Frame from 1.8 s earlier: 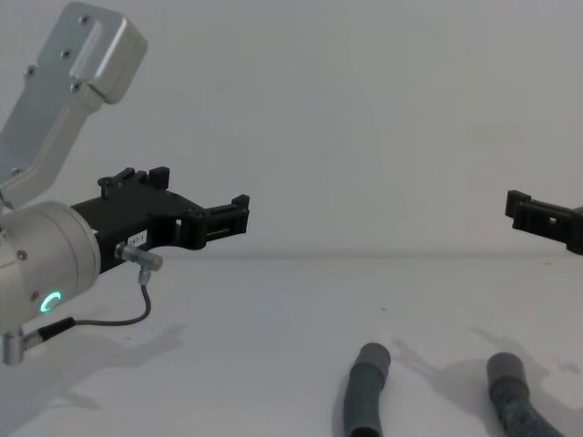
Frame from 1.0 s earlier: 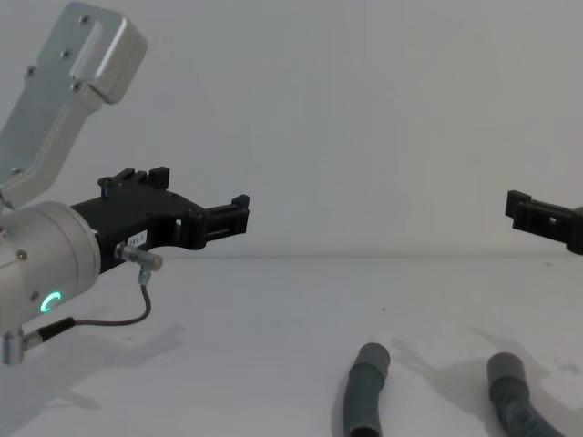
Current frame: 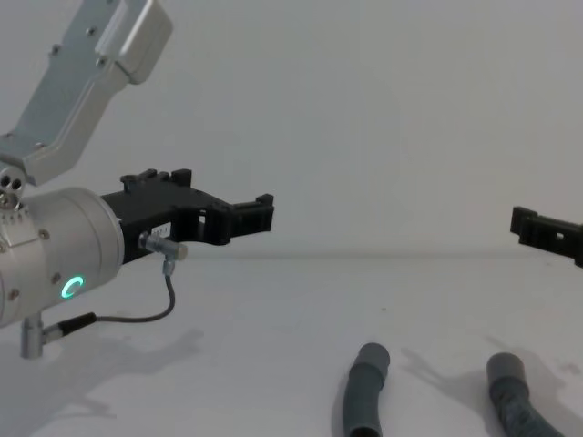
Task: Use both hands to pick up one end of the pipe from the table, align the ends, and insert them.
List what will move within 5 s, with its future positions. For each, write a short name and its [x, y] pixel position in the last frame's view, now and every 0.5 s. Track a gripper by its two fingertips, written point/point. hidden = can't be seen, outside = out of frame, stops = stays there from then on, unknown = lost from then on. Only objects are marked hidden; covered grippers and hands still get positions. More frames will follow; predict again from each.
gray hose with white connector: [365, 391] [365, 391] [365, 391] [365, 391] [366, 390] [368, 388] [357, 386] [346, 383] [342, 388] [337, 392] [341, 389]
gray hose with socket end: [516, 408] [516, 408] [516, 408] [516, 408] [516, 408] [516, 408] [514, 411] [511, 414] [506, 418] [501, 423] [505, 419]
robot's left gripper: [206, 175]/[285, 201] [237, 215]/[318, 239] [274, 275]/[361, 294] [306, 322]/[393, 351] [313, 336]/[395, 378] [341, 338]/[424, 381] [320, 351]/[403, 388] [298, 375]/[380, 414] [293, 390]/[374, 432] [287, 402]/outside [284, 410]/outside
robot's right gripper: [538, 214]/outside [543, 251]/outside [539, 303]/outside [553, 368]/outside [566, 393]/outside [572, 404]/outside [573, 409]/outside [569, 412]/outside [562, 380]/outside [542, 401]/outside [520, 435]/outside

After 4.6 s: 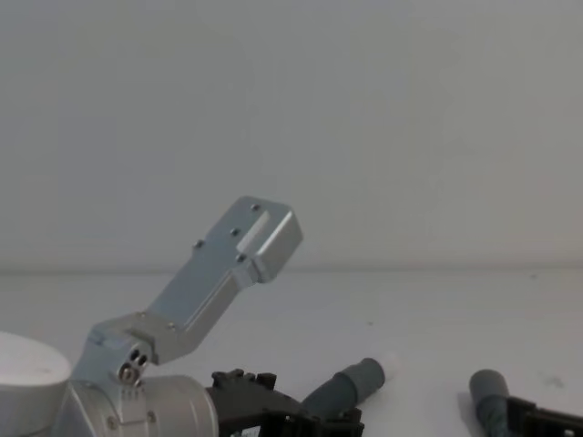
gray hose with white connector: [336, 393] [342, 388] [348, 384] stops
gray hose with socket end: [500, 423] [506, 418] [511, 412] stops
robot's left gripper: [285, 405]/outside [286, 407]/[370, 435] [294, 387]/[378, 409] [313, 373]/[395, 409] [334, 357]/[412, 411] [341, 354]/[417, 413] [344, 352]/[420, 413] [331, 356]/[408, 412] [322, 356]/[401, 408] [322, 355]/[400, 408] [310, 350]/[383, 404]
robot's right gripper: [536, 411]/outside outside outside outside outside [530, 435]/[573, 425] [541, 434]/[567, 427] stops

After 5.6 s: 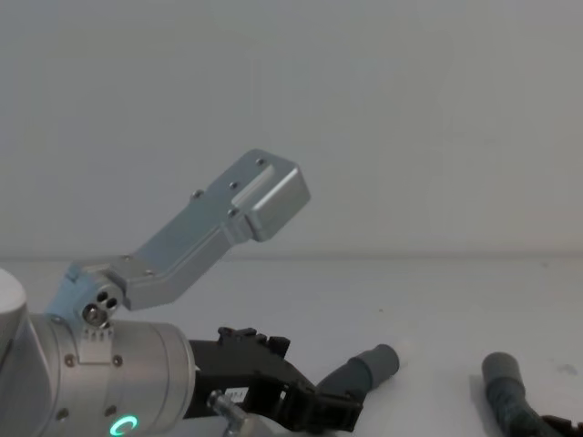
gray hose with white connector: [350, 381] [350, 381] [349, 379] [345, 374] [346, 363] [348, 349] [351, 300] [361, 255] [365, 238] [367, 227] [369, 217]
gray hose with socket end: [513, 409] [513, 409] [513, 409] [513, 409] [513, 396] [513, 379] [526, 345] [531, 347] [539, 347] [548, 344] [558, 341]
robot's left gripper: [304, 349]/[376, 402] [301, 361]/[374, 410] [304, 368]/[369, 409] [319, 379]/[351, 399] [322, 381]/[346, 397] [324, 360]/[347, 377] [326, 302]/[347, 322] [333, 248]/[349, 274] [340, 206]/[349, 239] [341, 184]/[341, 221] [336, 180]/[334, 218]
robot's right gripper: [541, 434]/[567, 427] [541, 434]/[567, 427] [541, 434]/[567, 427] [541, 434]/[566, 427] [541, 434]/[567, 427] [540, 407]/[564, 400] [562, 366]/outside outside outside outside outside

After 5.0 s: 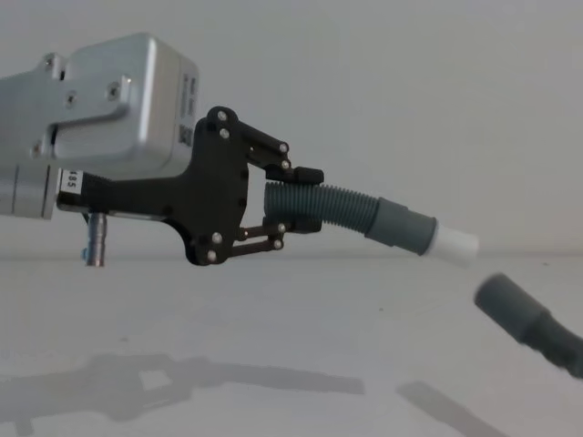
gray hose with socket end: [558, 341] [577, 359] [579, 319] [575, 293] [568, 286] [564, 289] [561, 297] [555, 300] [549, 299] [543, 293] [539, 290]

